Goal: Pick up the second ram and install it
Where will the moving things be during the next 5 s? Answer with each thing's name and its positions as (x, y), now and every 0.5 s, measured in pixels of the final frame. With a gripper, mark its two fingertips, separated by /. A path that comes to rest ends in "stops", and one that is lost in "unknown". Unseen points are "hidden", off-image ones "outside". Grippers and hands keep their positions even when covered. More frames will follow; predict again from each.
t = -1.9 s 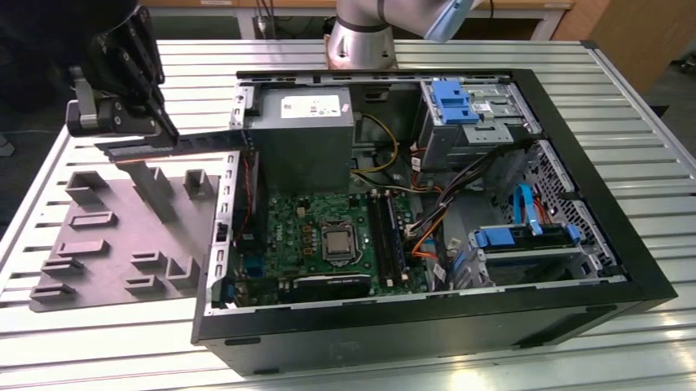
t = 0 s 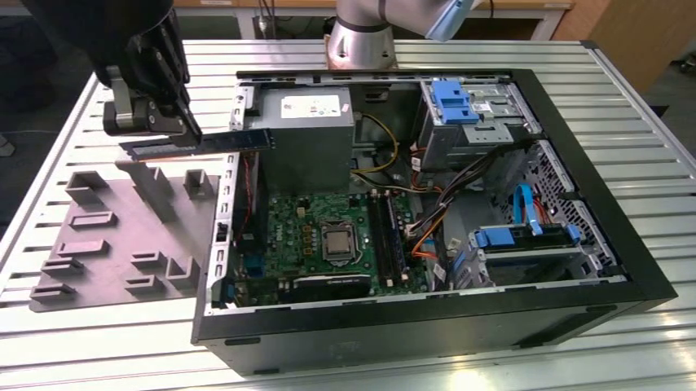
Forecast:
blue RAM stick: (198, 144) (205, 144) (212, 144) (219, 143) (227, 143) (234, 143) (241, 143) (249, 143) (257, 143) (266, 143) (274, 143)
gripper: (192, 142)/(192, 144) (198, 142)/(198, 143) (206, 142)/(206, 143) (213, 141)/(213, 143) (220, 141)/(220, 143) (227, 141)/(227, 142) (234, 141)/(234, 142) (242, 140)/(242, 142) (251, 140)/(251, 142) (260, 140)/(260, 141) (268, 140)/(268, 142)

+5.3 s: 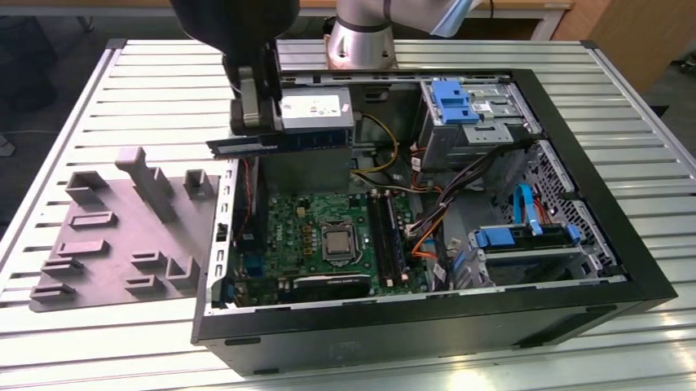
blue RAM stick: (280, 143) (284, 145) (288, 146) (293, 147) (296, 148) (298, 150) (301, 151) (304, 152) (309, 154) (313, 155) (318, 156)
gripper: (273, 141)/(273, 142) (280, 142)/(280, 144) (285, 144)/(285, 145) (288, 145)/(288, 146) (292, 145)/(292, 147) (294, 146)/(294, 148) (296, 148)/(296, 149) (298, 150)/(298, 152) (303, 152)/(304, 153) (308, 152)/(308, 153) (313, 153)/(313, 154)

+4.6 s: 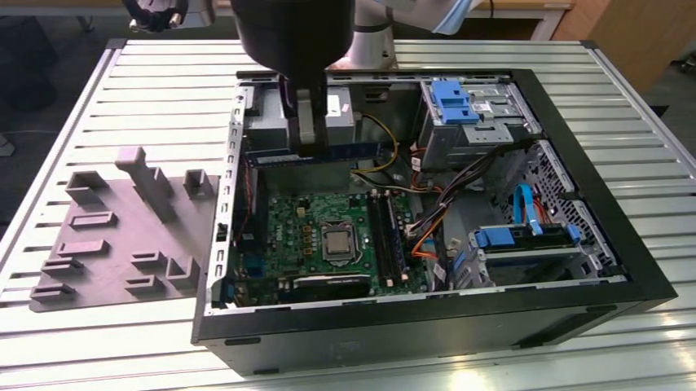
blue RAM stick: (314, 155) (318, 156) (323, 157) (325, 158) (326, 159) (327, 161) (328, 162) (329, 163) (331, 165) stops
gripper: (309, 152)/(309, 154) (313, 153)/(314, 154) (318, 154)/(318, 155) (321, 154)/(322, 156) (323, 156)/(324, 157) (324, 157)/(324, 159) (324, 158)/(324, 159) (324, 160)/(324, 162) (326, 162)/(326, 164) (330, 164)/(330, 166) (331, 167)/(331, 168)

